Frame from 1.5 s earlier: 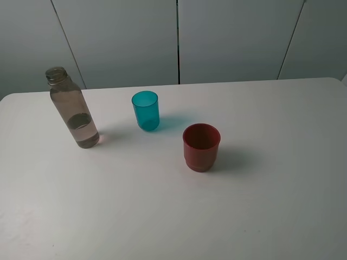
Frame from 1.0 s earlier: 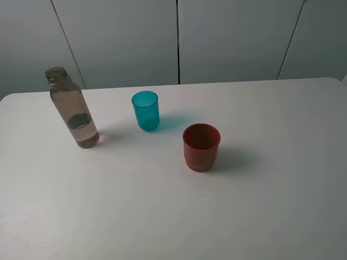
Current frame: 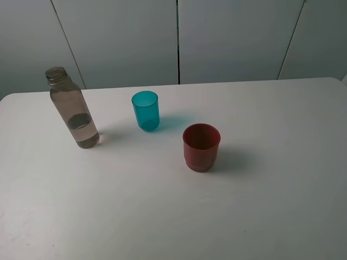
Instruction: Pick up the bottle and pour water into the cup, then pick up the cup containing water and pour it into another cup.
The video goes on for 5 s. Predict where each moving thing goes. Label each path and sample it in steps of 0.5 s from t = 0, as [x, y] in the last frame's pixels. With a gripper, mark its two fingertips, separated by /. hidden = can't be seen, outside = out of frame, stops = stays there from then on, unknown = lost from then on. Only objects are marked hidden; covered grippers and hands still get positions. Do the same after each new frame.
translucent brown bottle: [73, 109] [73, 109] [73, 109] [73, 109] [73, 109] [73, 109] [73, 109] [74, 108] [75, 108] [76, 108] [80, 104]
black robot gripper: outside outside outside [74, 108]/[38, 105] [80, 107]/[46, 104] [88, 107]/[55, 104] [93, 98]/[59, 96] [96, 101]/[63, 98] [97, 103]/[65, 100] [97, 102]/[66, 100] [99, 100]/[70, 96]

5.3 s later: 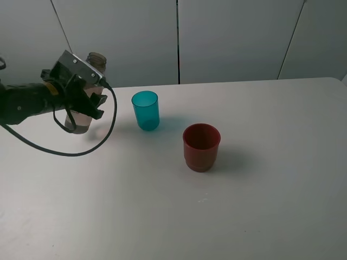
translucent brown bottle: [86, 94] [93, 85] [94, 90] [98, 90] [100, 84] [102, 78] [102, 75] [102, 75] [103, 70] [104, 66] [105, 66]
black robot gripper: [106, 97]/[81, 86] [113, 93]/[93, 75] [112, 100]/[98, 77] [113, 102]/[103, 77] [114, 97]/[107, 72] [115, 93]/[111, 66] [113, 92]/[113, 64] [113, 91]/[114, 64] [112, 87]/[116, 61] [111, 83]/[119, 58] [110, 82]/[121, 58]

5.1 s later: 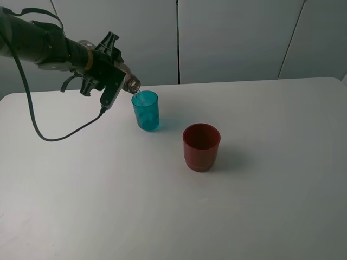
translucent brown bottle: [106, 66] [106, 65] [107, 64] [109, 61] [111, 58] [112, 57] [113, 56] [105, 61] [92, 69] [80, 77] [88, 93]
black robot gripper: [110, 82]/[121, 58] [109, 82]/[122, 58] [109, 80]/[124, 58] [110, 78]/[126, 57] [111, 75]/[129, 55] [115, 74]/[129, 52] [120, 74]/[130, 49] [116, 73]/[116, 53] [107, 73]/[92, 62] [98, 73]/[69, 71] [105, 89]/[76, 86]

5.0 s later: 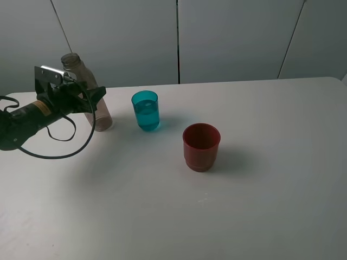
black robot gripper: [105, 89]/[76, 86] [106, 89]/[76, 86] [104, 77]/[68, 73] [89, 29]/[48, 27] [102, 7]/[60, 4] [138, 39]/[102, 31] [149, 91]/[117, 83] [149, 104]/[119, 96] [146, 109]/[118, 101] [155, 107]/[127, 99] [163, 106]/[135, 97]

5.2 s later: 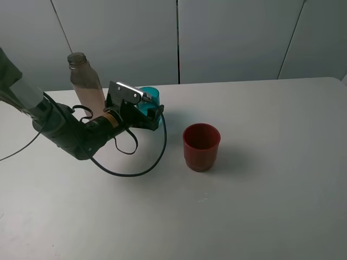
translucent teal cup: [149, 107] [149, 106] [149, 106] [154, 106] [161, 100] [161, 89] [171, 97] [178, 106] [179, 109] [179, 109] [181, 102]
black robot gripper: [164, 107]/[137, 97] [166, 105]/[139, 96] [164, 103]/[139, 96] [170, 106]/[144, 96] [177, 109]/[154, 90] [174, 105]/[157, 78] [182, 116]/[170, 83] [188, 126]/[179, 90] [187, 129]/[182, 93] [185, 128]/[185, 93] [187, 121]/[191, 89]

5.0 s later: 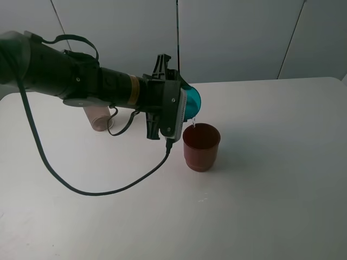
translucent teal cup: [182, 102] [183, 101] [185, 101] [186, 99] [188, 96] [189, 96] [189, 96] [190, 96] [192, 96] [194, 98] [196, 100]
black robot gripper: [187, 121]/[191, 88] [185, 120]/[194, 87] [184, 119]/[197, 86] [184, 117]/[199, 84] [185, 112]/[202, 80] [183, 112]/[203, 81] [182, 112]/[204, 81] [182, 111]/[206, 81] [184, 111]/[208, 80] [186, 112]/[211, 82] [187, 114]/[214, 86]

